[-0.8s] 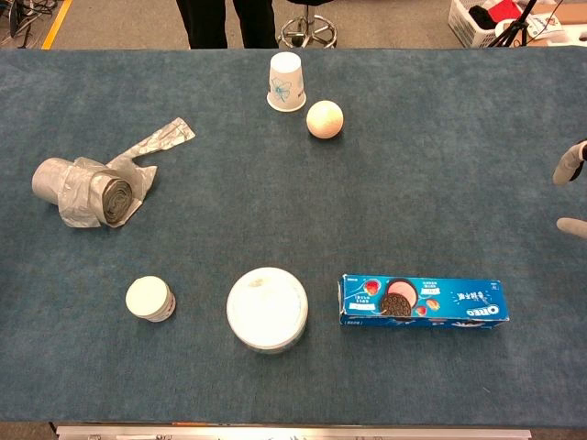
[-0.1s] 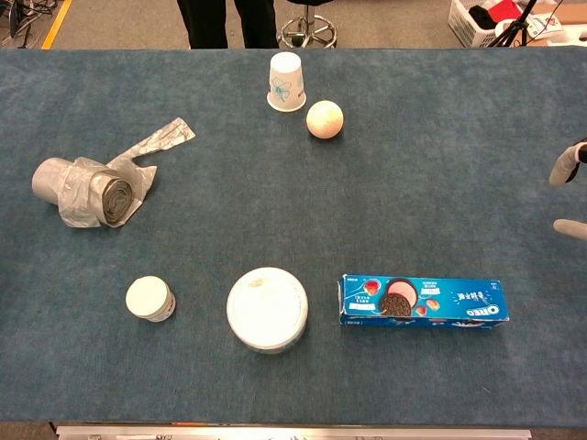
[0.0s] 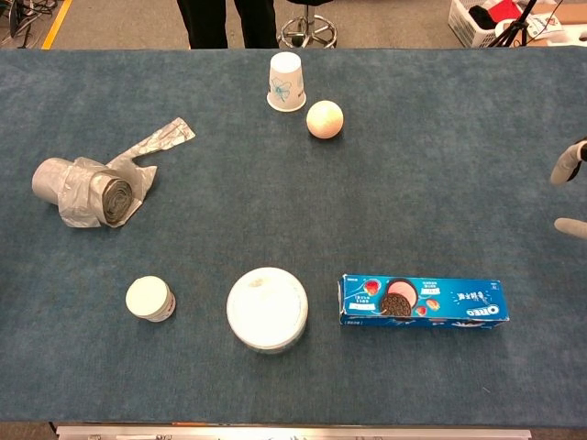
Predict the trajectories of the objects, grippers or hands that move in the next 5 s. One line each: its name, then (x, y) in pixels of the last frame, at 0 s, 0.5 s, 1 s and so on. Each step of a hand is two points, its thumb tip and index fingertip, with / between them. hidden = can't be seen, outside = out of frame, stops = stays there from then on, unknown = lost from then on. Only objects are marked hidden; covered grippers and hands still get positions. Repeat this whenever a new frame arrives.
left robot hand: outside (4, 253)/(25, 185) (49, 248)/(56, 179) (87, 233)/(94, 171) (109, 229)/(118, 171) (107, 240)/(117, 181) (102, 243)/(114, 182) (108, 229)/(117, 170) (101, 230)/(106, 179) (100, 230)/(106, 183) (57, 228)/(69, 181)
right robot hand: (557, 224)/(555, 181) (563, 224)/(562, 181) (570, 225)/(571, 181) (568, 225)/(569, 182) stops

